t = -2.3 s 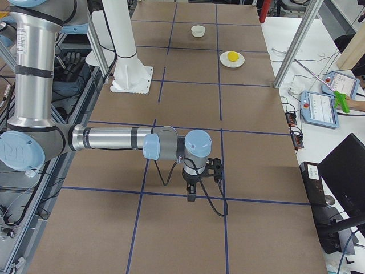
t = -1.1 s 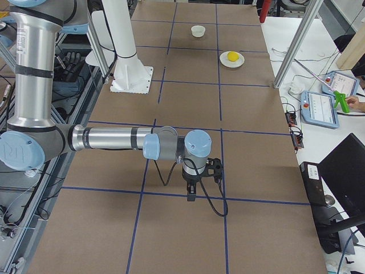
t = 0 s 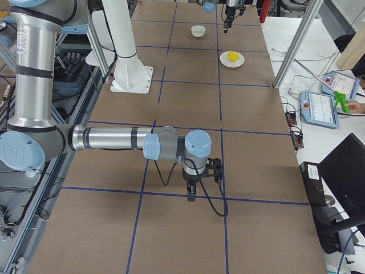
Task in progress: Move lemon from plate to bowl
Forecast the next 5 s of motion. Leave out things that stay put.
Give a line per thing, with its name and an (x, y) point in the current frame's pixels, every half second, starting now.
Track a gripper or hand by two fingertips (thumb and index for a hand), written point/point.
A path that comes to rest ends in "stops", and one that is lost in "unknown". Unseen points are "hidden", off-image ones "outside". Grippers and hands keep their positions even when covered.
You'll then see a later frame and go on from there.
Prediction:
yellow lemon: (233, 56) (233, 56) (233, 56) (233, 56) (233, 56) (234, 53) (235, 48) (230, 39) (219, 30) (212, 30) (204, 29)
right gripper: (225, 33)/(225, 30) (228, 42)/(228, 39) (231, 51)/(231, 48) (232, 57)/(232, 53) (232, 59)/(232, 55) (233, 56)/(233, 52) (234, 52)/(234, 48) (229, 43)/(229, 39) (218, 34)/(218, 30) (211, 33)/(211, 29) (204, 32)/(204, 28)
human hand: (346, 103)/(345, 106) (346, 101)/(342, 105) (345, 98)/(340, 105) (345, 97)/(338, 105) stops

